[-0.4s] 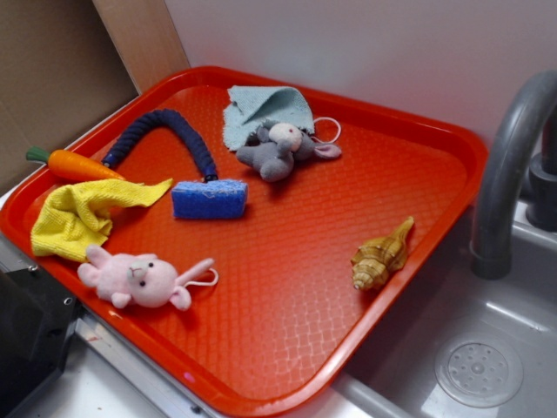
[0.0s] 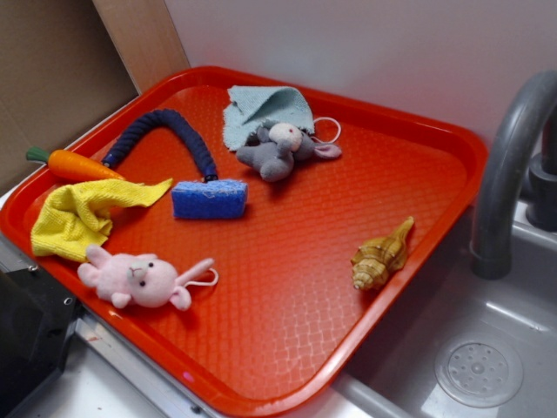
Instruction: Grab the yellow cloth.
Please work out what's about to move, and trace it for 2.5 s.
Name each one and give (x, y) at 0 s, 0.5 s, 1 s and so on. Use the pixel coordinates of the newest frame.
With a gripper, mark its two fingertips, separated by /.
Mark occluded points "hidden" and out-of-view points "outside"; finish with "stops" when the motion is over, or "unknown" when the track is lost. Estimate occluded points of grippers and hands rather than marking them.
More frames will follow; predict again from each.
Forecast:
yellow cloth: (83, 214) (83, 214) (79, 214) (69, 213) stops
robot's right gripper: outside (40, 114)/(74, 133) (76, 189)/(107, 215) (65, 198)/(94, 224) (77, 205)/(93, 219) (63, 188)/(74, 197)

